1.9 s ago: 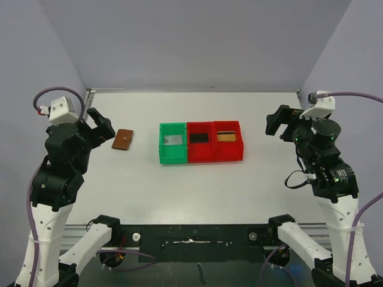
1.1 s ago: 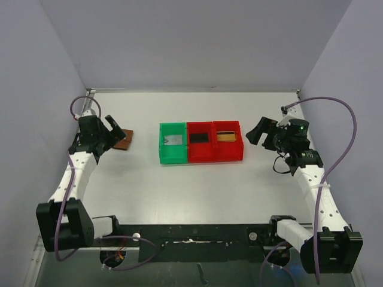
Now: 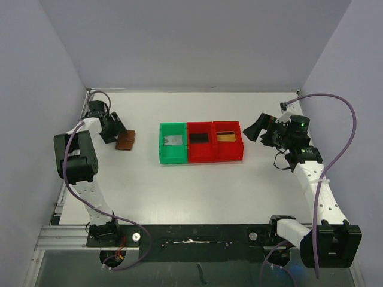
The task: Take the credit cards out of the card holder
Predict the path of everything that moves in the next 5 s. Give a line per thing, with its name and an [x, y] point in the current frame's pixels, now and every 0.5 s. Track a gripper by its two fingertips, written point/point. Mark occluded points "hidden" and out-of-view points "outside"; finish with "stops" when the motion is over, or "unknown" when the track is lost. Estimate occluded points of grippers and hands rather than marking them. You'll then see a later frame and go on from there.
brown leather card holder: [125, 140] [136, 154] [144, 175] [161, 191] [178, 202] [180, 204] [180, 204] [179, 204] [184, 201] [193, 194] [194, 193]
robot's left gripper: [118, 139]/[127, 132] [127, 150]/[133, 146] [133, 174]/[140, 170] [151, 188]/[158, 185] [170, 200]/[178, 198] [168, 192]/[179, 187] [160, 193]/[171, 188] [154, 193]/[165, 187] [155, 193]/[165, 188] [162, 194]/[171, 190] [165, 196]/[175, 192]
robot's right gripper: [245, 131]/[260, 135] [245, 130]/[261, 135] [245, 133]/[260, 139] [238, 143]/[250, 150] [224, 166]/[237, 170] [202, 187]/[216, 187] [186, 193]/[197, 192] [181, 200]/[191, 198] [181, 200]/[190, 198] [194, 189]/[205, 186] [192, 190]/[199, 188]

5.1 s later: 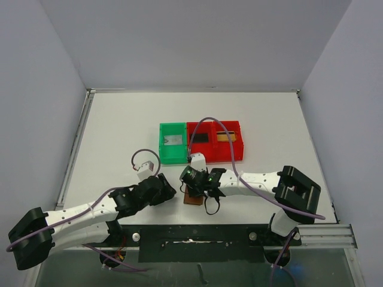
robot's left gripper: [165, 195]/[175, 191] [169, 194]/[179, 191] [182, 193]/[193, 191] [190, 193]/[197, 192] [190, 193]/[197, 192] [190, 193]/[197, 192] [182, 194]/[190, 193] [171, 189]/[183, 185] [167, 187]/[180, 181] [166, 187]/[179, 181] [172, 186]/[184, 180]
robot's right gripper: [192, 190]/[199, 189] [196, 190]/[199, 189] [197, 190]/[199, 190] [203, 191]/[204, 191] [214, 193]/[216, 193] [212, 194]/[214, 194] [214, 192]/[214, 193] [212, 185]/[212, 185] [201, 184]/[201, 184] [194, 182]/[194, 182] [215, 188]/[216, 188]

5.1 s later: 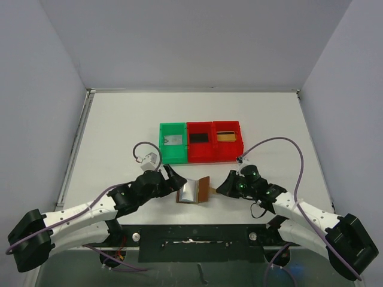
robot's left gripper: [173, 185]/[186, 180] [184, 188]/[194, 185] [193, 190]/[200, 188] [211, 191]/[214, 191] [209, 196]/[213, 196] [205, 196]/[207, 196] [203, 196]/[205, 196] [184, 187]/[196, 184] [172, 187]/[185, 183] [161, 183]/[175, 177] [158, 176]/[177, 173]
robot's right gripper: [217, 191]/[217, 191] [221, 194]/[221, 194] [221, 193]/[222, 193] [220, 190]/[224, 191] [218, 172]/[233, 178] [214, 178]/[217, 179] [206, 185]/[208, 185] [208, 188]/[210, 188] [207, 187]/[208, 187] stops

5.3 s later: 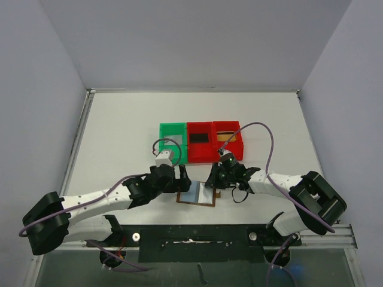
robot's left gripper: [172, 182]/[191, 182] [181, 187]/[193, 187] [184, 190]/[194, 190] [184, 187]/[196, 187] [185, 190]/[196, 189] [189, 191]/[197, 190] [197, 189]/[204, 188] [204, 193]/[210, 193] [205, 194]/[211, 194] [190, 191]/[197, 191] [189, 194]/[197, 194]
robot's right gripper: [205, 185]/[207, 186] [205, 185]/[207, 186] [205, 185]/[207, 186] [206, 185]/[207, 186] [206, 186]/[207, 186] [206, 186]/[207, 186] [206, 185]/[207, 186] [214, 175]/[216, 175] [213, 178]/[214, 179] [204, 186]/[206, 186] [203, 187]/[205, 187]

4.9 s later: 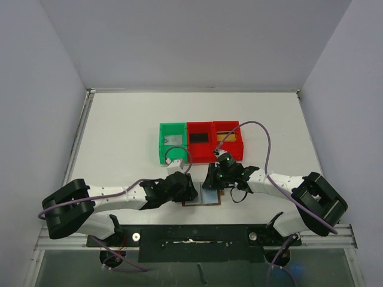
robot's left gripper: [189, 195]/[197, 194] [188, 194]/[197, 193] [190, 193]/[198, 193] [189, 191]/[198, 191] [190, 190]/[199, 190] [190, 191]/[199, 191] [194, 192]/[203, 191] [204, 192]/[212, 191] [208, 192]/[217, 192] [183, 187]/[192, 185] [178, 188]/[187, 186]
robot's right gripper: [203, 187]/[204, 187] [203, 187]/[205, 187] [204, 188]/[205, 188] [204, 187]/[206, 187] [201, 188]/[204, 188] [203, 187]/[203, 188] [202, 187]/[203, 188] [205, 180]/[208, 181] [220, 172]/[224, 174] [206, 181]/[211, 181] [200, 187]/[204, 187]

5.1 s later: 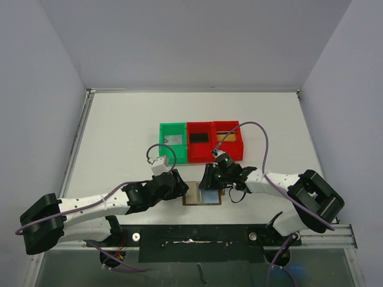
robot's left gripper: [178, 189]/[187, 187] [181, 191]/[190, 189] [186, 191]/[195, 190] [193, 192]/[201, 190] [197, 192]/[205, 190] [206, 190]/[214, 189] [204, 188]/[213, 187] [197, 188]/[208, 186] [200, 188]/[210, 186] [205, 190]/[213, 188] [203, 190]/[212, 188]
robot's right gripper: [200, 187]/[203, 188] [201, 187]/[202, 187] [201, 187]/[203, 187] [202, 187]/[203, 187] [203, 182]/[207, 183] [220, 168]/[227, 170] [219, 174]/[223, 174] [213, 182]/[216, 182] [215, 188]/[216, 188] stops

